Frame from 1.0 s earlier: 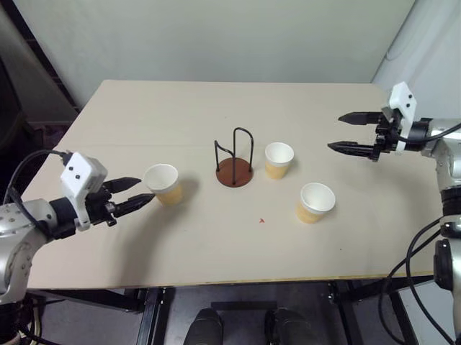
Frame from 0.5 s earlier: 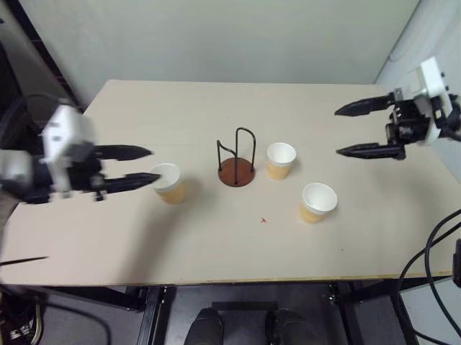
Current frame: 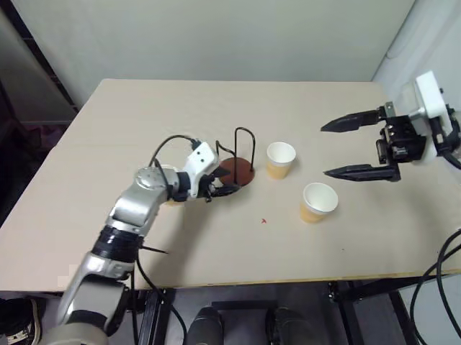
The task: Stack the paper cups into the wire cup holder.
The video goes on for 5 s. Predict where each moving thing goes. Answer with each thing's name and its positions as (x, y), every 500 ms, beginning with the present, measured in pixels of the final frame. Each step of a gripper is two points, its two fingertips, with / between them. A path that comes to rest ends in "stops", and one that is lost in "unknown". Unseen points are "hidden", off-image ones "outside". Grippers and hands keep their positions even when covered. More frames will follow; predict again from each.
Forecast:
wire cup holder with wooden base: (236, 161) (242, 160) (250, 198) (269, 210) (266, 214) (263, 215) (259, 215) stops
paper cup: (318, 203) (323, 204) (326, 206) (323, 204) (322, 204) (318, 203) (319, 188) (276, 164) (260, 189) (255, 208) (257, 208)
paper cup: (280, 160) (285, 161) (289, 162) (285, 162) (284, 162) (280, 161) (276, 160) hidden (270, 160) (269, 159) (267, 157)
paper cup: (166, 185) (169, 185) (175, 185) (171, 186) (170, 186) (167, 188) (163, 190) (157, 192) (155, 192) stops
left gripper: (231, 172)/(241, 188) (249, 165)/(251, 167) (252, 204)/(252, 208) (269, 216)/(271, 225) (250, 214)/(259, 240) (213, 191)/(224, 218) (185, 169)/(197, 196) (182, 169)/(193, 197) (180, 174)/(191, 202) (189, 169)/(201, 195) (204, 162)/(217, 186)
right gripper: (321, 129)/(323, 172) (328, 128)/(328, 172) (322, 164)/(329, 206) (312, 198)/(322, 237) (315, 197)/(323, 231) (316, 202)/(318, 221) (323, 192)/(319, 200) (287, 167)/(283, 178) (271, 181)/(275, 193) (264, 175)/(273, 193) (262, 161)/(265, 172)

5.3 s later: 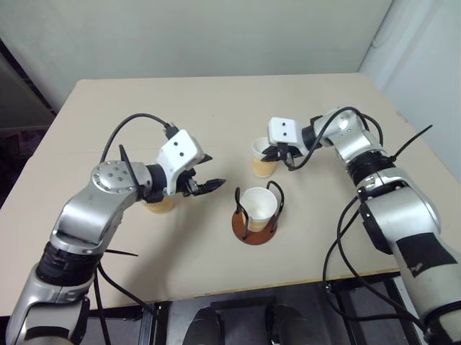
wire cup holder with wooden base: (256, 215) (251, 214) (246, 213) (243, 213) (241, 214) (238, 215) (240, 215) (241, 214) (245, 214) stops
paper cup: (258, 208) (252, 207) (246, 206) (243, 208) (240, 209) (237, 210) (240, 210) (241, 209) (245, 209) stops
paper cup: (266, 157) (262, 151) (260, 163) (250, 183) (239, 203) (236, 205) (239, 204) (240, 203) (245, 203) stops
paper cup: (153, 193) (149, 193) (144, 193) (141, 194) (138, 195) (134, 197) (144, 192) (206, 155) (234, 168) (244, 185) (246, 193)
left gripper: (213, 158)/(226, 180) (172, 166)/(183, 193) (132, 180)/(141, 211) (124, 180)/(135, 209) (116, 179)/(130, 207) (128, 191)/(134, 218) (144, 194)/(150, 205) (197, 159)/(205, 173) (226, 172)/(232, 185) (216, 185)/(220, 199) (163, 186)/(168, 204)
right gripper: (261, 152)/(260, 160) (269, 153)/(267, 161) (277, 165)/(274, 175) (265, 157)/(273, 181) (254, 149)/(272, 188) (248, 112)/(256, 156) (265, 128)/(276, 175) (319, 137)/(331, 186) (324, 143)/(334, 194) (324, 148)/(331, 196) (334, 152)/(340, 190)

